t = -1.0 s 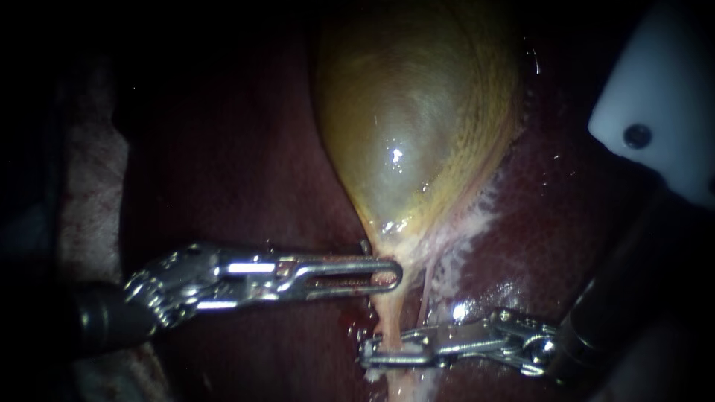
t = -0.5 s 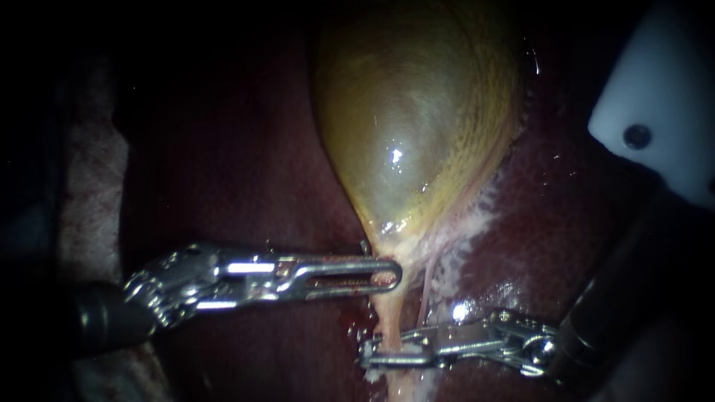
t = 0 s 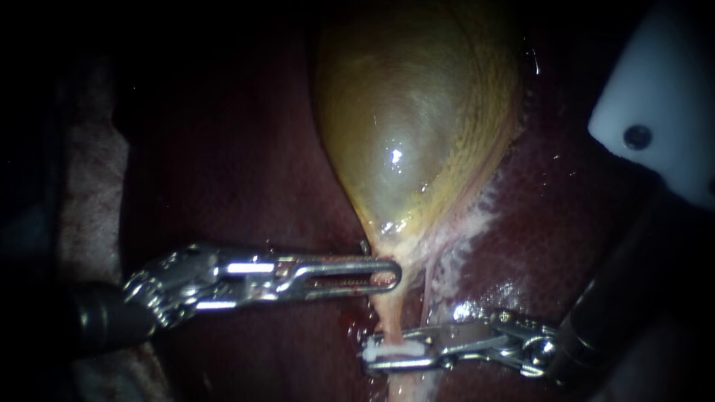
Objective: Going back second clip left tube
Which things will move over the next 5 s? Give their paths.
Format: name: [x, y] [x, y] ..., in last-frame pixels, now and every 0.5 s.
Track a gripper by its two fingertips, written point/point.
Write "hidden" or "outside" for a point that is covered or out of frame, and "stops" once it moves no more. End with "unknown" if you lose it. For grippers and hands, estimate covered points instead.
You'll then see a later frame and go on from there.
right gripper: [372, 338]/[368, 366] [406, 331]/[384, 381] [391, 331]/[381, 380] [377, 331]/[377, 380] [369, 333]/[371, 381] [393, 318]/[385, 370] [419, 300]/[417, 352] [447, 283]/[450, 338] [477, 267]/[481, 327] stops

